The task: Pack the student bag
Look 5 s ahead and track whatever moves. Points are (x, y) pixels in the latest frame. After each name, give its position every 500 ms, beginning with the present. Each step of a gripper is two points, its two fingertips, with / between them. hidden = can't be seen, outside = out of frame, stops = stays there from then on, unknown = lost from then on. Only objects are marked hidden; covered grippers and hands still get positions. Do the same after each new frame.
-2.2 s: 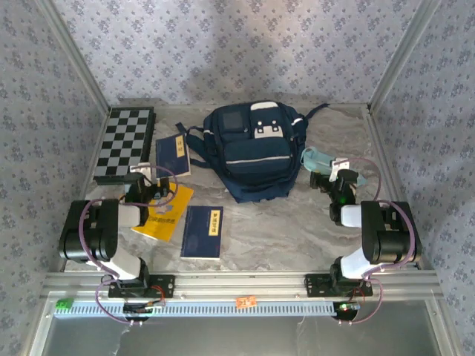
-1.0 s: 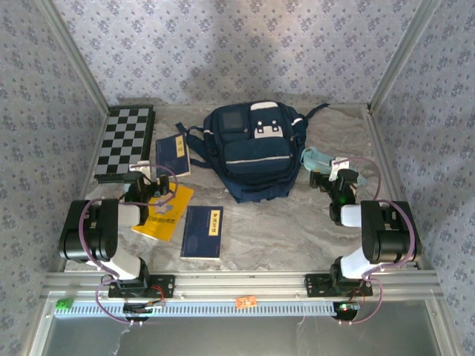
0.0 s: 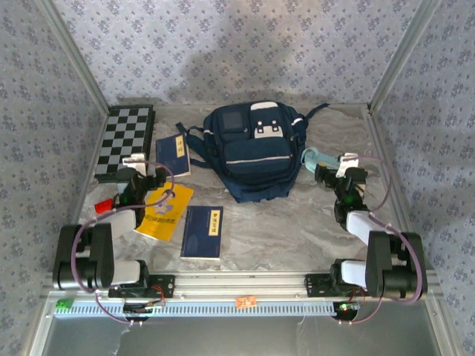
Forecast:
navy backpack: (255, 149) (255, 149) (255, 149) (255, 149) (247, 150) stops
robot's left gripper: (132, 169)/(158, 167) (135, 163)/(160, 158) (148, 179)/(166, 165) (182, 190)/(200, 178) (175, 191)/(195, 180) (180, 191)/(198, 177) (208, 192)/(227, 180) (214, 189)/(233, 176) (214, 187)/(233, 175) (206, 179)/(226, 167) (195, 167)/(214, 155)
robot's right gripper: (322, 164)/(349, 167) (339, 162)/(360, 177) (298, 180)/(318, 191) (274, 176)/(288, 183) (260, 183)/(266, 186) (248, 177)/(262, 182) (281, 171)/(295, 180) (290, 152)/(304, 162) (282, 151)/(290, 157) (286, 156)/(287, 157) (275, 171)/(277, 171)

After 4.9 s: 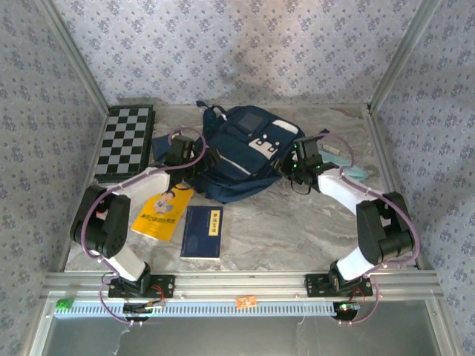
navy backpack: (245, 151) (240, 154) (240, 154) (239, 152) (237, 147) (234, 143) (233, 144) (234, 144) stops
blue book with yellow label: (169, 153) (168, 148) (168, 148) (168, 146) (169, 136) (169, 131) stops
robot's left gripper: (197, 169)/(216, 157) (187, 162)/(207, 151) (214, 190)/(233, 180) (219, 191)/(238, 181) (205, 167)/(224, 159) (239, 189)/(255, 191) (250, 180)/(265, 183) (256, 173)/(257, 174) (245, 176)/(245, 176) (242, 181)/(242, 181) (265, 186)/(265, 186)
robot's right gripper: (278, 167)/(279, 168) (273, 168)/(283, 176) (276, 171)/(285, 180) (278, 167)/(278, 167) (272, 162)/(273, 163) (267, 159)/(268, 159) (267, 159)/(267, 159) (268, 160)/(269, 161) (269, 160)/(269, 160) (274, 155)/(274, 155) (282, 147)/(282, 147)

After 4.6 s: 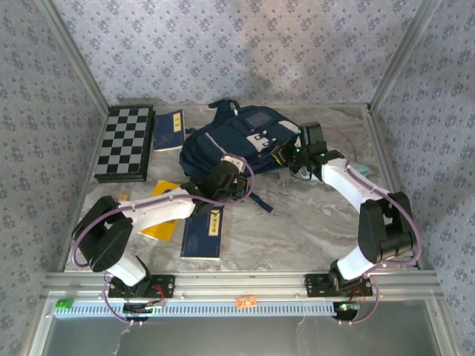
navy backpack: (237, 142) (237, 144) (237, 147) (238, 148) (242, 146) (251, 144) (253, 147) (253, 149) stops
robot's left gripper: (244, 184)/(245, 184) (264, 186)/(264, 186) (264, 188)/(264, 188) (265, 188)/(265, 188) (261, 182)/(261, 182) (242, 188)/(242, 188) (246, 186)/(246, 186) (251, 192)/(251, 192) (241, 189)/(241, 189) (225, 186)/(225, 186) (230, 187)/(230, 187)
robot's right gripper: (275, 154)/(275, 154) (283, 147)/(283, 147) (288, 150)/(295, 162) (271, 164)/(274, 170) (280, 153)/(281, 153) (288, 142)/(293, 148) (275, 165)/(285, 179) (264, 173)/(270, 182) (274, 179)/(274, 179) (278, 172)/(287, 183) (258, 183)/(270, 200)

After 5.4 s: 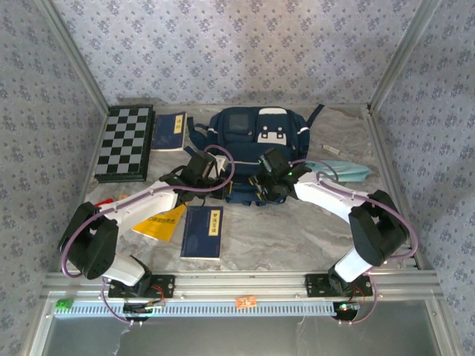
yellow picture book: (163, 211) (163, 211) (163, 211) (163, 211) (163, 211) (163, 211) (164, 211) (167, 212) (172, 212) (182, 211) (183, 211)
blue book with yellow label: (202, 233) (202, 233) (202, 233) (202, 233) (202, 233) (202, 233) (202, 233) (202, 233) (208, 232) (221, 231) (223, 231)
robot's left gripper: (229, 188)/(229, 188) (209, 173)/(209, 173) (203, 158)/(203, 158) (195, 161)/(205, 158) (159, 191)/(175, 183) (142, 207)/(161, 193) (139, 212)/(159, 196) (148, 226)/(165, 211) (141, 230)/(157, 212) (160, 229)/(174, 216) (155, 225)/(167, 212)
robot's right gripper: (254, 183)/(259, 192) (255, 184)/(255, 184) (257, 185)/(257, 185) (255, 179)/(263, 190) (234, 193)/(252, 199) (200, 210)/(220, 210) (193, 218)/(213, 215) (198, 217)/(216, 215) (179, 217)/(196, 216) (192, 217)/(209, 216) (193, 213)/(207, 214)

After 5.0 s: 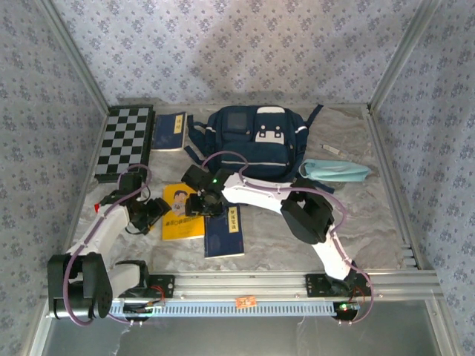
yellow picture book: (183, 211) (178, 210) (176, 210) (175, 209) (174, 208) (173, 207) (177, 195) (187, 165) (202, 159) (206, 157) (207, 154)
robot's left gripper: (155, 225)/(167, 212) (157, 225)/(169, 213) (155, 227)/(167, 215) (156, 228)/(167, 216) (155, 228)/(167, 216) (155, 228)/(167, 216) (142, 213)/(155, 196) (152, 188)/(159, 170) (173, 171)/(178, 156) (189, 168)/(191, 156) (194, 161)/(194, 159)
robot's right gripper: (192, 213)/(207, 214) (189, 214)/(202, 215) (184, 214)/(199, 214) (182, 214)/(196, 214) (178, 208)/(186, 209) (182, 208)/(183, 208) (176, 197)/(176, 197) (195, 165)/(195, 165) (217, 161)/(218, 162) (217, 154)/(217, 154) (225, 158)/(225, 158)

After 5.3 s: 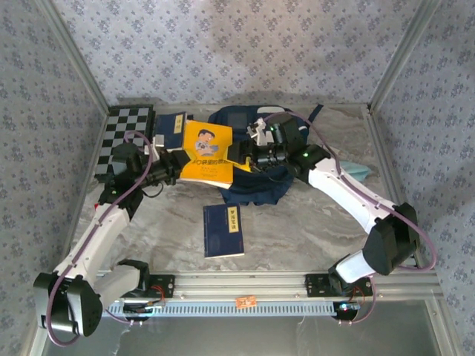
yellow picture book: (207, 153) (223, 138) (225, 133) (229, 137) (258, 155) (287, 172) (302, 179) (307, 180) (309, 180) stops
robot's left gripper: (195, 159)/(195, 157) (210, 143)/(210, 141) (212, 141)/(213, 139) (215, 146)/(216, 144) (214, 159)/(226, 157) (236, 174)/(252, 187) (246, 169)/(259, 186) (256, 176)/(266, 189) (261, 177)/(267, 185) (258, 179)/(263, 184) (261, 182)/(261, 182)
robot's right gripper: (225, 157)/(234, 163) (236, 156)/(248, 170) (235, 143)/(240, 156) (237, 153)/(238, 155) (263, 165)/(264, 167) (294, 188)/(295, 190) (306, 190)/(308, 192) (308, 190)/(309, 193) stops

